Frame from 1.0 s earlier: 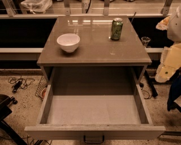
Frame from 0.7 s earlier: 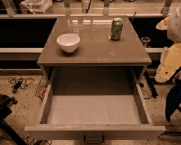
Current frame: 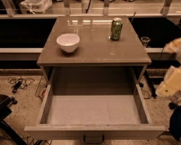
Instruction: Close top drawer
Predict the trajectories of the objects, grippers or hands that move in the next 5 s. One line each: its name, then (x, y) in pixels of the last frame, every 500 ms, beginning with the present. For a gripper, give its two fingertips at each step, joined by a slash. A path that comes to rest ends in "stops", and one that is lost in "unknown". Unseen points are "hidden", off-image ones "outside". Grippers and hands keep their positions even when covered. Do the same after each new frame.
grey top drawer with black handle: (94, 104) (94, 104) (94, 104) (94, 104) (94, 104) (94, 101) (94, 97) (94, 94) (94, 87) (94, 85) (93, 83)
robot gripper with yellow fingers: (165, 49)/(157, 93) (156, 93)/(152, 104) (144, 122)/(143, 125) (134, 139)/(133, 142) (132, 138)/(131, 141) (125, 131)/(124, 134) (123, 129)/(123, 133) (117, 118)/(116, 121) (111, 106)/(110, 109) (109, 104)/(109, 106) (108, 100)/(108, 103)

